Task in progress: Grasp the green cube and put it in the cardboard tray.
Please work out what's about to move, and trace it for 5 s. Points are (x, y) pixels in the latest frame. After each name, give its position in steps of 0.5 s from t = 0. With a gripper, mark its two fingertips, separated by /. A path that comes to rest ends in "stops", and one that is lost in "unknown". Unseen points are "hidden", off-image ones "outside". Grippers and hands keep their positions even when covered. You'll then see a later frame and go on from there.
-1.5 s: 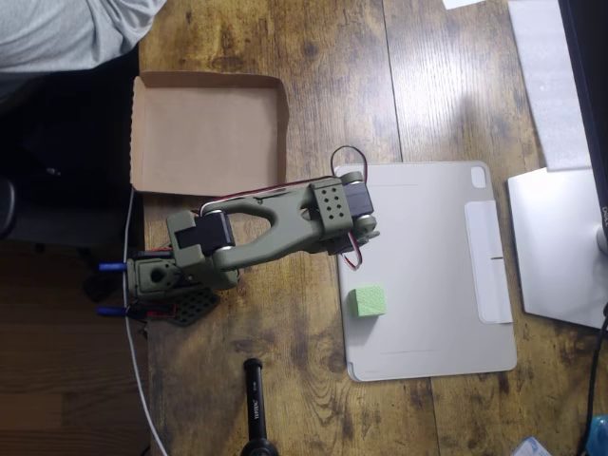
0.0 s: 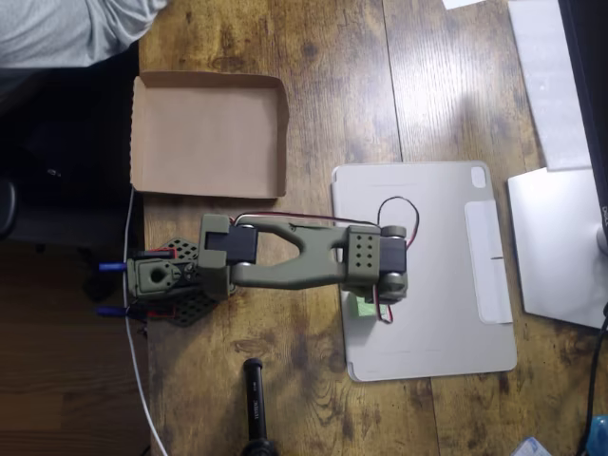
green cube: (367, 302) (367, 302) (367, 302) (367, 302) (367, 302) (367, 302) (342, 214) (301, 190) (259, 166) (233, 155) (229, 162)
gripper: (341, 287)/(345, 288) (342, 291)/(368, 295) (337, 294)/(372, 299) (330, 297)/(364, 301) (336, 298)/(358, 300) (337, 298)/(353, 299) (317, 223)/(333, 220) (255, 169)/(266, 159) (219, 174)/(226, 163) (219, 174)/(239, 144) (274, 196)/(297, 181)

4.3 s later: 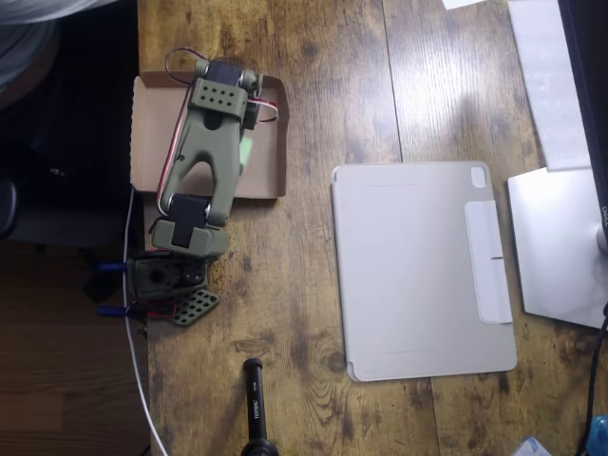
green cube: (235, 152) (231, 159) (227, 166) stops
gripper: (219, 174)/(227, 160) (234, 179)/(260, 148) (304, 251)/(322, 251) (278, 264)/(283, 265) (279, 264)/(284, 265) (278, 264)/(278, 264) stops

